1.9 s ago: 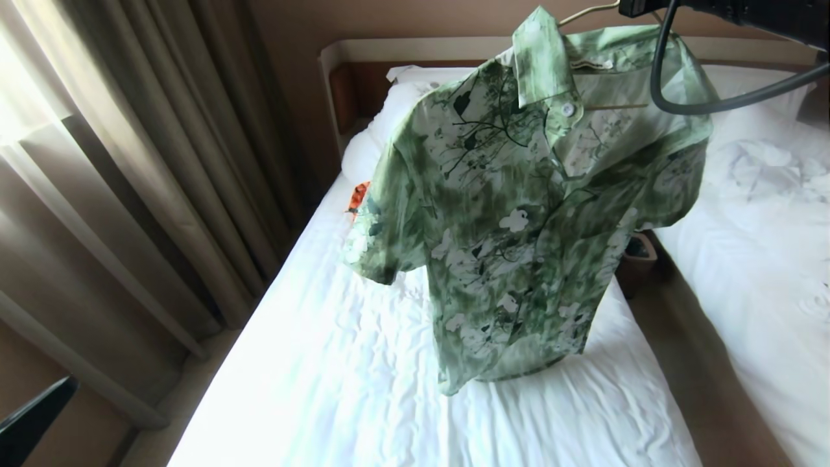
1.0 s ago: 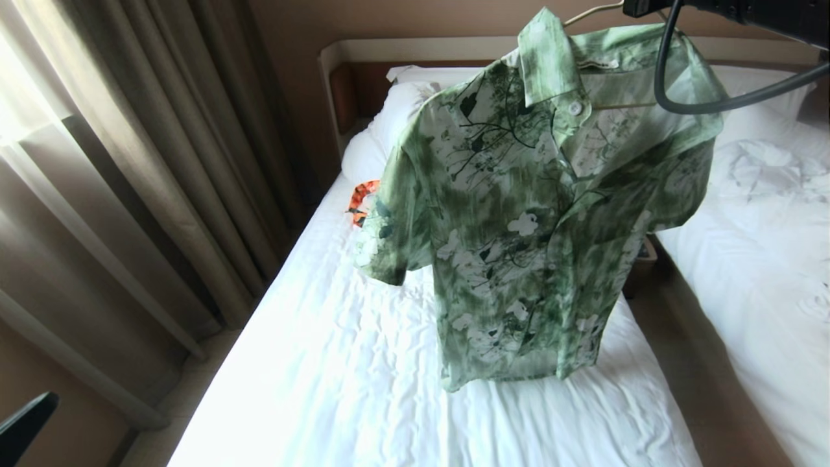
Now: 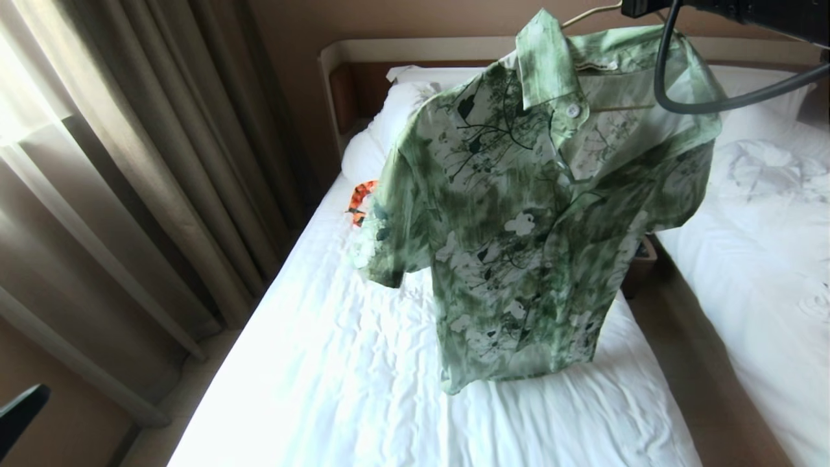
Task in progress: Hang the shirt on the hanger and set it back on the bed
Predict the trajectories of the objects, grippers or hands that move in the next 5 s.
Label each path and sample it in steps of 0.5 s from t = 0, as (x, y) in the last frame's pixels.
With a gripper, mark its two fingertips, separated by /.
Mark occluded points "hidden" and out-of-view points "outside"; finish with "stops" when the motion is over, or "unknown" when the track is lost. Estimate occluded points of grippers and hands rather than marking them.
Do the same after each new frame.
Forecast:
green floral shirt: (537, 196) (497, 228) (457, 256) (441, 271) (440, 274) (439, 277) (438, 280) (426, 278) (414, 271) (435, 296) (460, 326)
thin wire hanger: (585, 64) (537, 105) (486, 144) (460, 160) (452, 167) (443, 174) (436, 179) (444, 179) (453, 177) (442, 195) (428, 216)
robot's left gripper: (39, 393)/(40, 392) (41, 339)/(42, 339) (197, 275)/(198, 275) (357, 240)/(358, 240) (391, 254)/(431, 263) (368, 233)/(428, 248) (374, 237)/(395, 242) (348, 228)/(349, 228) (244, 226)/(245, 226) (238, 252)/(239, 252) (220, 280)/(264, 280)
robot's right gripper: outside (561, 4)/(565, 3) (479, 67)/(483, 66) (453, 89)/(456, 88) (436, 107)/(439, 106) (422, 115)/(426, 114) (418, 109)/(422, 108) (427, 112)/(430, 111) (448, 113)/(451, 112) (440, 124)/(443, 123) (425, 147)/(428, 146)

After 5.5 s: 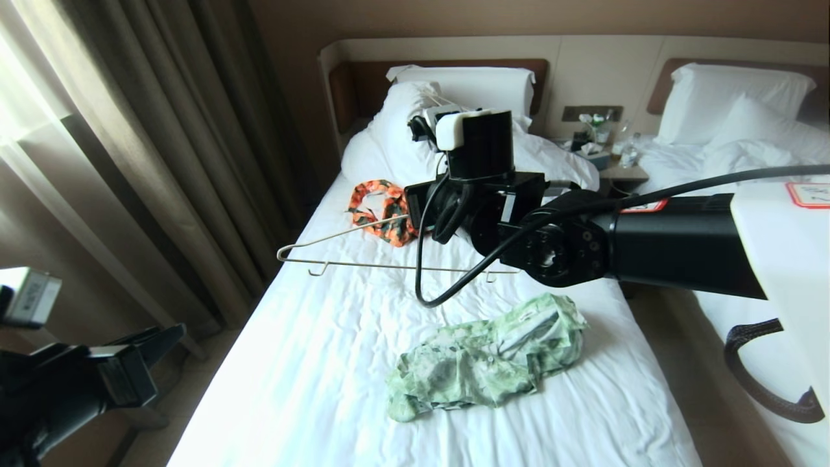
thin wire hanger: (412, 239) (465, 287) (516, 332) (529, 350) (521, 366) stops
robot's left gripper: (155, 332)/(175, 331) (69, 371)/(70, 370) (28, 390)/(30, 390) (9, 413)/(10, 413) outside outside outside outside outside outside outside
robot's right gripper: (415, 183)/(417, 182) (434, 243)/(436, 242) (499, 281)/(501, 281) (514, 306)/(515, 306) (502, 320)/(527, 310) (524, 309)/(532, 307) (581, 254)/(582, 254) (738, 247)/(739, 247) outside outside outside

